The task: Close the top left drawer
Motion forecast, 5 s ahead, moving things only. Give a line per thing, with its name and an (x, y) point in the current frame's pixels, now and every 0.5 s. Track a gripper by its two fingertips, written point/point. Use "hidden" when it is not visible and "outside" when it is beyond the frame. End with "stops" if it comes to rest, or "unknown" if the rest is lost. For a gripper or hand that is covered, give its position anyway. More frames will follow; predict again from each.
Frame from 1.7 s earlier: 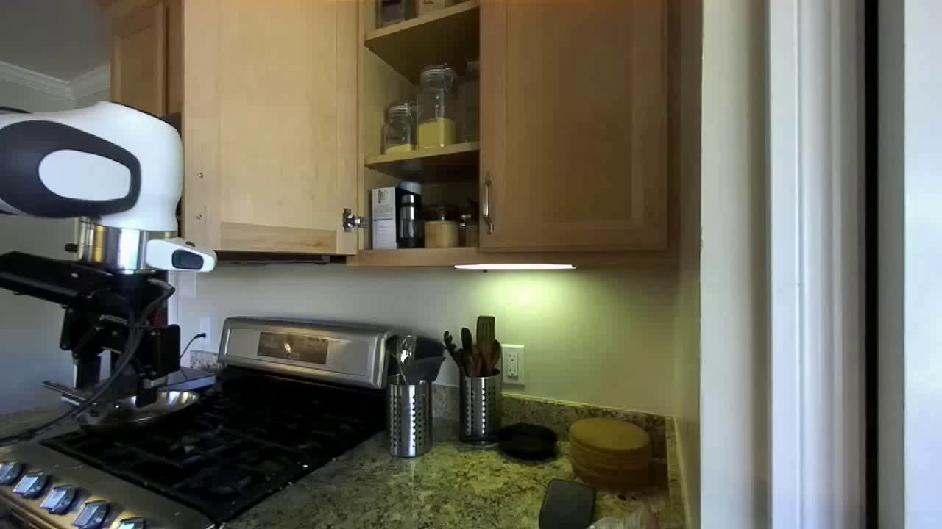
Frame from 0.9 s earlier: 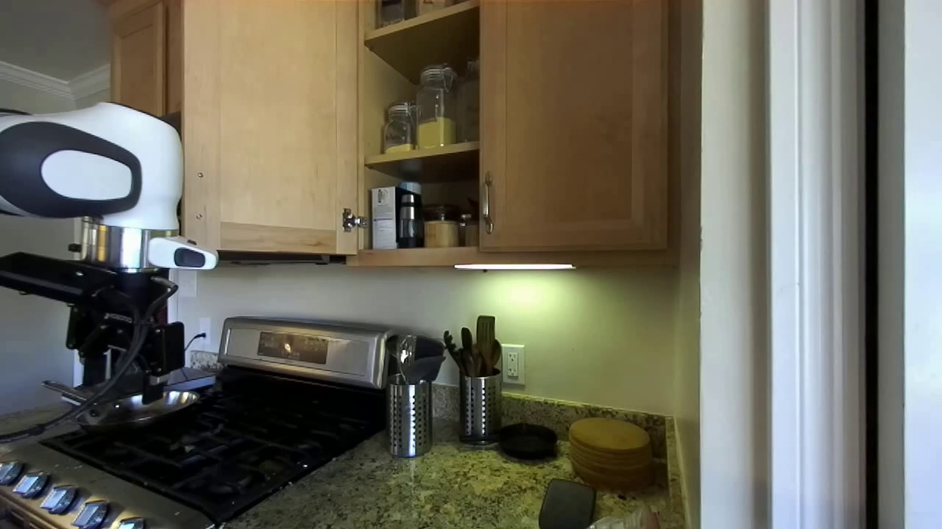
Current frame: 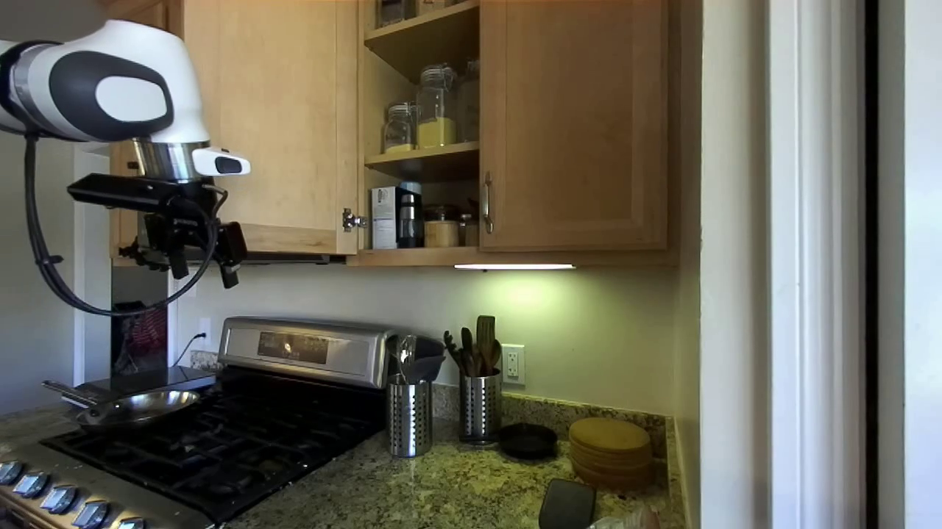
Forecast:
wooden cabinet door with metal handle: (269, 123) (269, 123) (269, 123) (269, 123) (269, 123) (269, 123) (270, 123) (271, 123) (274, 123) (287, 123) (294, 123)
gripper: (231, 286)/(184, 278) (239, 249)/(195, 242) (236, 236)/(189, 230) (220, 224)/(169, 219) (215, 216)/(167, 210) (215, 211)/(171, 204) (230, 206)/(189, 201) (234, 201)/(194, 201) (238, 196)/(203, 200) (266, 197)/(233, 205) (276, 193)/(243, 203)

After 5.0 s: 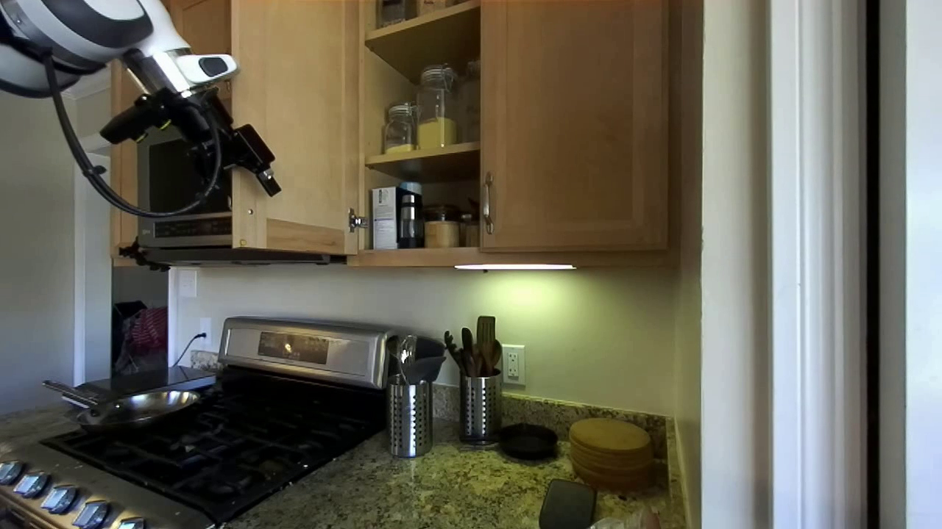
wooden cabinet door with metal handle: (294, 123) (297, 123) (300, 123) (300, 123) (300, 123) (300, 123) (315, 123) (337, 123) (371, 123) (391, 123) (394, 123)
gripper: (276, 193)/(243, 203) (290, 212)/(247, 222) (265, 227)/(212, 238) (193, 247)/(148, 248) (208, 218)/(197, 219) (232, 196)/(231, 196) (257, 193)/(256, 194) (310, 199)/(309, 199) (342, 221)/(341, 221) (300, 257)/(299, 258) (259, 330)/(240, 333)

